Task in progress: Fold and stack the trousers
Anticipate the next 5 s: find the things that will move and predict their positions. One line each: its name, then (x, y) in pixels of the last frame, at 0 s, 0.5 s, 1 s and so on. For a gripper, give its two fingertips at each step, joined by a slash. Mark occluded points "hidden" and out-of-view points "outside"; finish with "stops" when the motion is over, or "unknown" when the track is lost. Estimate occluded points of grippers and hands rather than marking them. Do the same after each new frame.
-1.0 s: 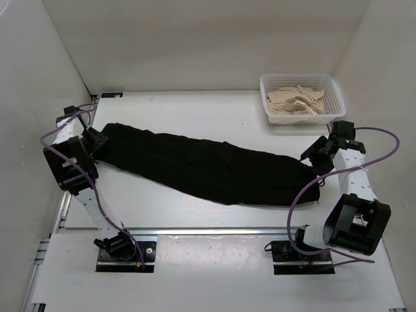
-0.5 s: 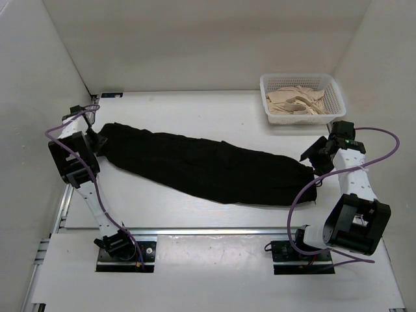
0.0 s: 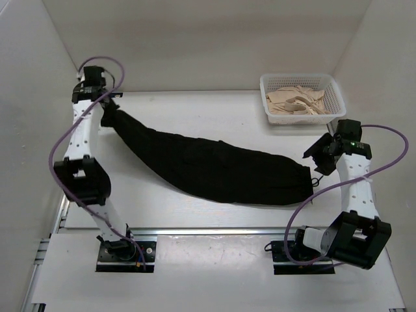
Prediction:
black trousers: (214, 168) (223, 171) (228, 173) stops
robot's left gripper: (112, 115)/(112, 115) (193, 157)/(203, 158) (181, 156)/(186, 156) (172, 164)/(191, 161) (191, 154)/(191, 154) (230, 146)/(249, 144) (212, 153)/(215, 153) (219, 186)/(231, 189) (219, 180)/(219, 180) (215, 186)/(231, 191) (162, 159)/(176, 156)
robot's right gripper: (305, 157)/(315, 168) (307, 154)/(318, 166) (304, 159)/(316, 171) (303, 161)/(315, 172) (303, 161)/(315, 172) (304, 161)/(315, 172) (305, 162)/(313, 170) (304, 163)/(313, 171) (303, 163)/(312, 171) (303, 162)/(313, 171) (274, 160)/(274, 160)

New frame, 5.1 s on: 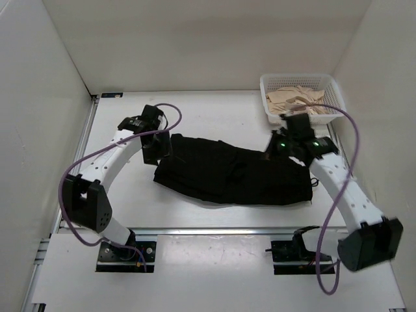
black trousers: (228, 173) (228, 173) (228, 173) (214, 168) (198, 163) (185, 154) (189, 152) (195, 155) (199, 163) (196, 170) (196, 174)
robot's left gripper: (159, 164)/(172, 161) (148, 170)/(160, 164) (149, 173)/(167, 166) (154, 167)/(170, 161) (161, 163)/(161, 163) (134, 111)/(134, 111) (183, 120)/(183, 120) (208, 148)/(230, 147) (170, 154)/(171, 154) (169, 182)/(169, 182) (167, 156)/(167, 156)
robot's right gripper: (260, 158)/(260, 158) (224, 171)/(224, 171) (231, 176)/(231, 176) (233, 154)/(236, 154) (247, 153)/(251, 153) (263, 166)/(266, 167) (263, 165)/(266, 165) (268, 165)/(272, 166) (241, 157)/(243, 157) (220, 187)/(220, 187) (220, 168)/(220, 168)

